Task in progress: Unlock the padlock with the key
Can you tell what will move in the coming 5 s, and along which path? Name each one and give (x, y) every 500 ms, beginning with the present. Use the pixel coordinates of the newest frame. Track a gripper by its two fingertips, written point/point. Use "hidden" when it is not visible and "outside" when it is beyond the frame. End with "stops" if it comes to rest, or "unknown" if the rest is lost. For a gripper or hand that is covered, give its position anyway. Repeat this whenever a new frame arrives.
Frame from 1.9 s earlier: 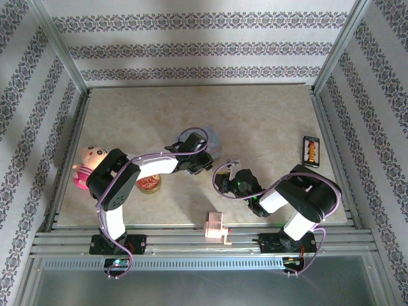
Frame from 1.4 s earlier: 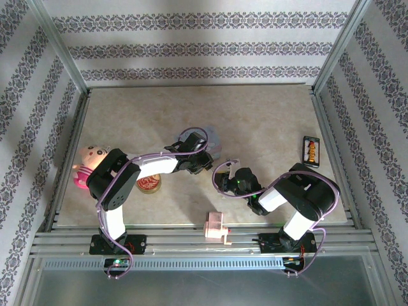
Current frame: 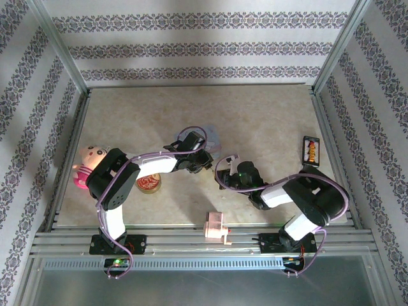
robot's right gripper: (214, 172)/(215, 172) (216, 172)/(216, 172) (216, 171)/(216, 171) (215, 170)/(215, 170) (215, 170)/(215, 170) (215, 169)/(215, 169) (214, 170)/(214, 170) (216, 169)/(216, 169) (213, 167)/(213, 167) stops

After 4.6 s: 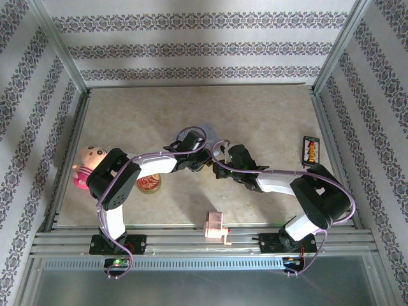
robot's right gripper: (214, 165)/(214, 165) (212, 164)/(214, 164) (215, 165)/(223, 165) (217, 171)/(222, 171) (214, 173)/(218, 173) (213, 172)/(213, 172) (212, 171)/(212, 171) (210, 170)/(210, 170) (207, 169)/(207, 169) (207, 167)/(210, 168) (211, 170)/(215, 170)

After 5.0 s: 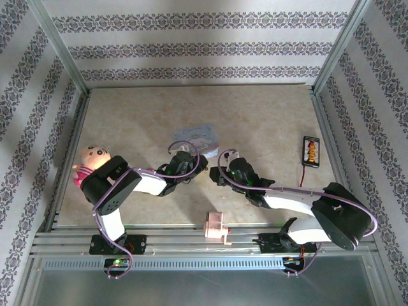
small brass padlock: (203, 165) (200, 166) (200, 166) (200, 166) (200, 165) (200, 163) (200, 161) (199, 158) stops
small silver key: (207, 170) (205, 170) (205, 170) (204, 170) (204, 169) (204, 168) (203, 166) (202, 164) stops
robot's left gripper: (202, 163)/(206, 160) (200, 165)/(204, 162) (200, 167)/(204, 163) (200, 166)/(204, 163) (198, 165)/(201, 161) (198, 162)/(202, 158) (200, 162)/(205, 155) (197, 160)/(201, 154) (198, 158)/(198, 157) (196, 159)/(197, 158) (197, 161)/(197, 160)
robot's right gripper: (211, 170)/(215, 170) (209, 174)/(213, 172) (206, 170)/(210, 170) (204, 169)/(206, 170) (203, 167)/(203, 167) (203, 165)/(203, 165) (203, 162)/(203, 163) (203, 163)/(203, 163) (202, 164)/(202, 164) (207, 167)/(208, 169) (202, 167)/(207, 167)

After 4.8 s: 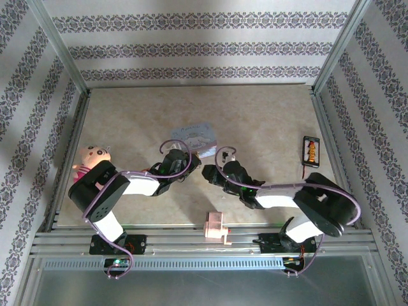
small brass padlock: (197, 157) (196, 159) (194, 160) (193, 159) (195, 158) (199, 158) (202, 158) (203, 160) stops
robot's left gripper: (196, 159)/(197, 159) (198, 162)/(199, 161) (200, 163)/(200, 162) (198, 161)/(199, 160) (199, 162)/(202, 159) (197, 164)/(203, 155) (184, 156)/(198, 145) (168, 153)/(189, 147) (165, 147)/(188, 143) (167, 145)/(189, 143) (163, 147)/(185, 144)
robot's right gripper: (203, 169)/(207, 170) (205, 173)/(210, 172) (200, 172)/(206, 169) (201, 167)/(201, 167) (205, 168)/(205, 168) (209, 164)/(210, 164) (210, 165)/(210, 165) (205, 169)/(209, 169) (209, 165)/(218, 165) (206, 163)/(217, 163) (202, 164)/(214, 164)

